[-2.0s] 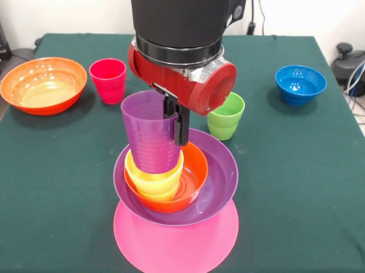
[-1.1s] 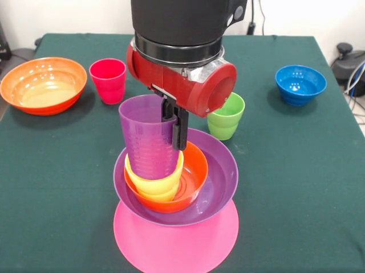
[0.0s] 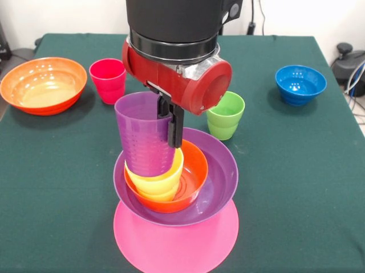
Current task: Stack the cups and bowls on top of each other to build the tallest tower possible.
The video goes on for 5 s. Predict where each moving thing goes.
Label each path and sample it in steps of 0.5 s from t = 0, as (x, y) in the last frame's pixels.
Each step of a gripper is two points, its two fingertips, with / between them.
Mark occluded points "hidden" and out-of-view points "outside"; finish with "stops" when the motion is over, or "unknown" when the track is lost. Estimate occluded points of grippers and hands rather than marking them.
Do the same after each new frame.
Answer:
translucent purple cup: (145, 133) (149, 132) (154, 132) (157, 136) (152, 140) (147, 141) (144, 139) (149, 140) (150, 143) (150, 151) (150, 154)
gripper: (169, 143)/(169, 143) (175, 142)/(175, 142) (178, 142)/(178, 142) (181, 146)/(181, 146) (177, 150)/(177, 150) (170, 150)/(170, 150) (168, 149)/(168, 149) (173, 149)/(173, 149) (171, 149)/(171, 149) (181, 158)/(158, 140) (180, 158)/(157, 140)

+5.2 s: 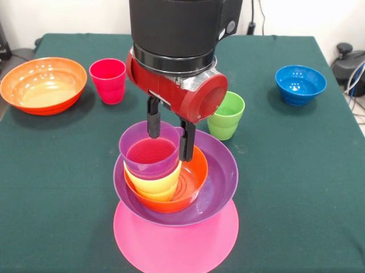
gripper: (181, 157)/(158, 139) (188, 147)/(164, 130) (191, 119)/(168, 103) (195, 94)/(174, 80) (200, 86)/(181, 73) (202, 94)/(184, 83) (210, 100)/(193, 89) (214, 92)/(199, 82) (223, 87)/(207, 77) (224, 89)/(209, 80) (212, 92)/(197, 83)

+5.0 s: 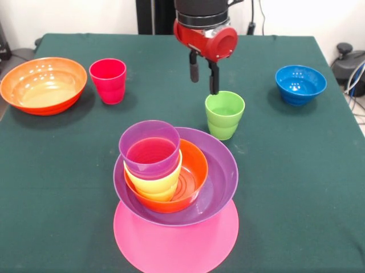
gripper: (211, 92)/(197, 83) (195, 96)/(182, 87) (204, 95)/(191, 86) (212, 90)/(199, 80) (212, 91)/(199, 82) (213, 98)/(200, 89) (219, 104)/(206, 96) (220, 107)/(207, 99) (221, 109)/(209, 100) (216, 105)/(216, 105) (215, 105)/(215, 105)

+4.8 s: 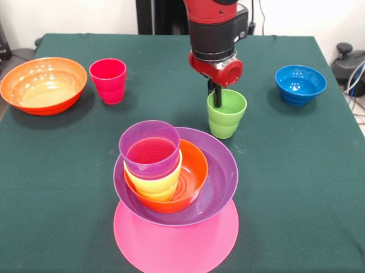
green cup: (226, 113) (221, 110) (222, 86) (225, 70) (220, 59) (215, 31) (196, 22) (166, 73) (148, 123) (120, 112) (94, 90)
gripper: (215, 105)/(215, 105) (210, 101)/(210, 101) (210, 77)/(210, 77) (212, 60)/(212, 60) (202, 47)/(202, 47) (191, 14)/(191, 14) (168, 4)/(168, 4) (139, 60)/(139, 60) (128, 105)/(128, 105) (103, 97)/(103, 97) (81, 73)/(81, 73)

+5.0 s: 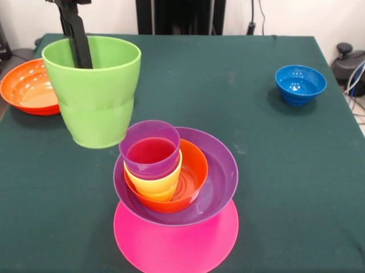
green cup: (94, 90) (97, 81) (122, 89) (134, 91) (145, 94) (140, 98) (138, 101) (137, 102) (139, 107) stops
gripper: (81, 74)/(81, 74) (86, 66)/(86, 66) (110, 76)/(110, 76) (123, 79)/(123, 79) (132, 82)/(132, 82) (127, 87)/(127, 87) (125, 88)/(125, 88) (125, 90)/(125, 90) (127, 95)/(127, 95) stops

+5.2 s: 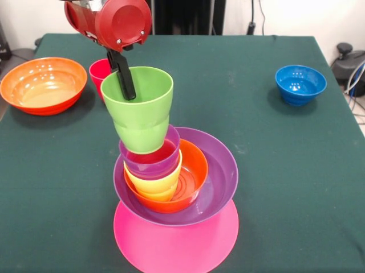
green cup: (139, 109) (149, 110) (153, 110) (152, 111) (149, 111) (147, 113) (146, 115) (146, 117) (145, 122) (148, 143) (148, 143)
gripper: (127, 96)/(127, 96) (137, 98)/(137, 98) (140, 98)/(140, 98) (139, 99)/(139, 99) (136, 100)/(136, 100) (133, 102)/(133, 102) (132, 103)/(132, 103) (133, 106)/(133, 106) (131, 110)/(131, 110) (136, 116)/(121, 106) (134, 118)/(118, 108)

